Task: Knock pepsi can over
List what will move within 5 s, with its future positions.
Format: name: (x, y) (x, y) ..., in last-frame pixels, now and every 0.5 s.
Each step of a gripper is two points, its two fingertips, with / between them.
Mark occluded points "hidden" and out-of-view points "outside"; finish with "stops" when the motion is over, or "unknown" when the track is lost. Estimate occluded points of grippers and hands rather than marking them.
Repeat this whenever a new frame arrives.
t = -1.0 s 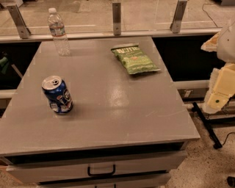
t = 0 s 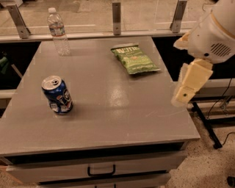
blue pepsi can: (58, 95) (58, 95) (58, 95) (58, 95) (58, 95) (58, 95) (57, 95) (54, 89) (58, 81) (77, 73) (86, 73)
robot gripper with yellow fingers: (178, 104)/(175, 45) (128, 96)/(133, 41) (113, 93)/(120, 39) (106, 94)/(114, 42) (88, 100)/(100, 53) (71, 101)/(86, 57) (54, 105)/(73, 65) (49, 100)/(63, 73) (52, 90)/(59, 76) (72, 80)/(78, 67) (83, 80)/(87, 67)

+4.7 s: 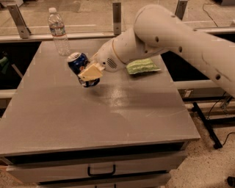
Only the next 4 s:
blue pepsi can: (84, 70) (87, 74) (91, 79) (86, 84) (81, 83) (76, 80) (71, 76) (72, 82) (73, 87)
robot gripper with yellow fingers: (79, 77)/(84, 65) (85, 82)/(89, 68) (92, 87)/(93, 72) (87, 92)/(89, 77) (89, 94)/(91, 72) (93, 95)/(95, 62) (98, 95)/(100, 53) (124, 86)/(139, 40) (150, 76)/(178, 28)

